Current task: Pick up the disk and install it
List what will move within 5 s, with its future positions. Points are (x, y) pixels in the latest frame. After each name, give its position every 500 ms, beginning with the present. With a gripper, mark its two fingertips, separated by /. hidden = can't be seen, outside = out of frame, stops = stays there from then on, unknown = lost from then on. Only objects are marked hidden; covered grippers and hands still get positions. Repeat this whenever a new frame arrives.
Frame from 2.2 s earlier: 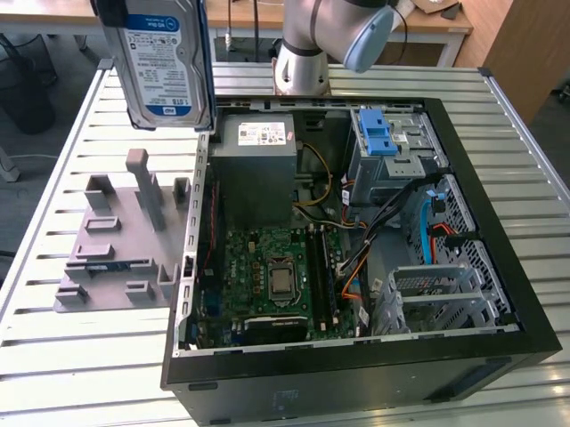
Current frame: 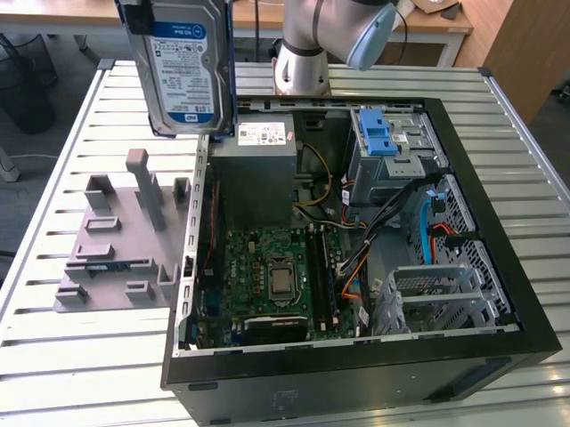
hard disk in blue caddy: (183, 57) (187, 58) (191, 58) (194, 59) (194, 59) (195, 58) (195, 58) (196, 58) (203, 58) (210, 58) (219, 58)
gripper: (117, 85)/(111, 101) (124, 85)/(118, 101) (129, 86)/(124, 102) (130, 86)/(124, 102) (130, 86)/(124, 102) (131, 85)/(125, 101) (131, 85)/(125, 101) (132, 85)/(127, 101) (138, 85)/(133, 101) (146, 85)/(142, 101) (157, 85)/(153, 101)

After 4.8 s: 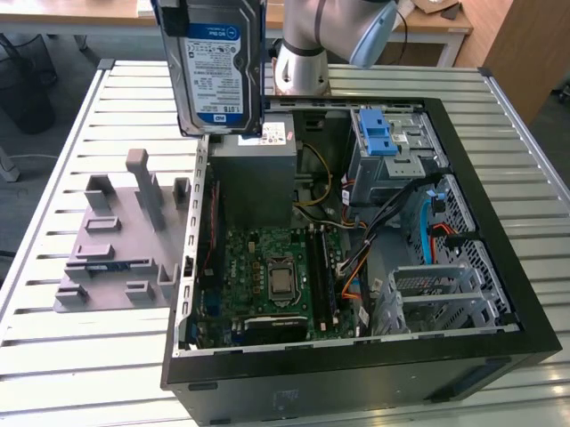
hard disk in blue caddy: (215, 58) (225, 58) (236, 59) (248, 60) (254, 59) (261, 59) (268, 59) (274, 59) (277, 59) stops
gripper: (152, 85)/(148, 101) (164, 85)/(160, 101) (176, 85)/(173, 101) (189, 85)/(186, 101) (202, 85)/(200, 101) (215, 85)/(213, 101) (221, 85)/(220, 101) stops

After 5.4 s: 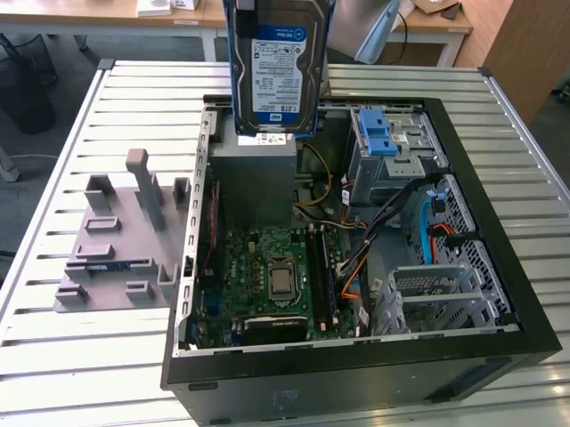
hard disk in blue caddy: (280, 59) (287, 60) (294, 62) (301, 64) (308, 66) (315, 68) (321, 70) (325, 72) (328, 75) (332, 77) (335, 80)
gripper: (224, 83)/(223, 99) (230, 84)/(229, 100) (239, 85)/(239, 101) (247, 87)/(247, 103) (255, 89)/(255, 105) (262, 91)/(262, 107) (268, 92)/(269, 109) (273, 95)/(274, 112) (278, 97)/(279, 115) (281, 101)/(282, 119) (283, 102)/(284, 120)

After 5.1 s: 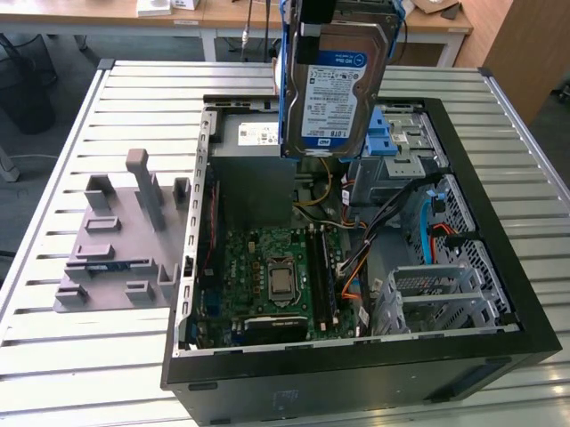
hard disk in blue caddy: (336, 80) (336, 80) (337, 82) (338, 85) (340, 94) (342, 99) (344, 101) (346, 104) (348, 109) (351, 117) (354, 124)
gripper: (283, 102)/(284, 120) (283, 102)/(285, 120) (283, 102)/(285, 120) (284, 106)/(285, 124) (285, 113)/(286, 132) (286, 119)/(287, 139) (286, 123)/(288, 142) (288, 124)/(289, 143) (293, 125)/(294, 145) (294, 132)/(295, 152) (295, 141)/(297, 162)

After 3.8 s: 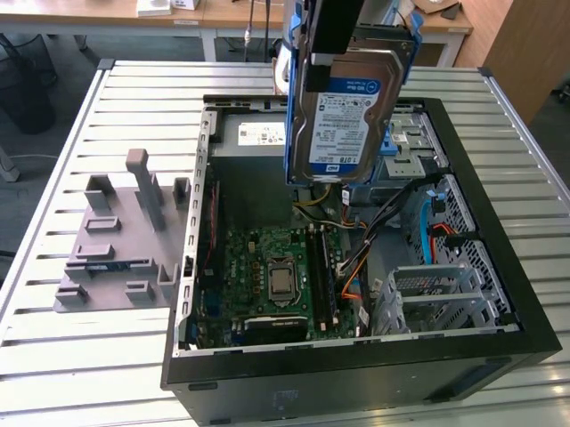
hard disk in blue caddy: (347, 106) (350, 113) (353, 121) (356, 129) (358, 136) (365, 141) (372, 145) (375, 150) (378, 157) (384, 164) (391, 171)
gripper: (292, 124)/(294, 144) (293, 129)/(295, 149) (294, 137)/(296, 158) (296, 146)/(298, 168) (300, 152)/(302, 174) (309, 155)/(312, 177) (317, 157)/(320, 179) (318, 160)/(322, 182) (320, 167)/(323, 190) (323, 175)/(327, 199) (334, 179)/(339, 203)

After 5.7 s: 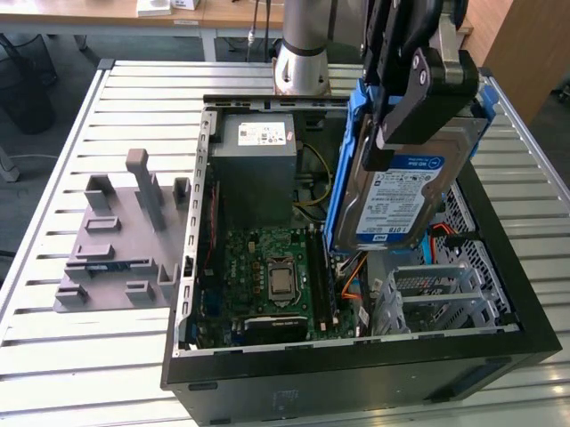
hard disk in blue caddy: (405, 176) (410, 184) (414, 192) (419, 200) (428, 202) (436, 204) (441, 204) (447, 205) (453, 205) (460, 206) (466, 208)
gripper: (349, 183)/(355, 207) (353, 188)/(359, 212) (356, 196)/(362, 221) (361, 202)/(367, 227) (371, 204)/(378, 229) (384, 205)/(391, 230) (392, 206)/(399, 231) (392, 206)/(400, 231) (396, 205)/(403, 230) (409, 206)/(417, 231) (418, 207)/(427, 232)

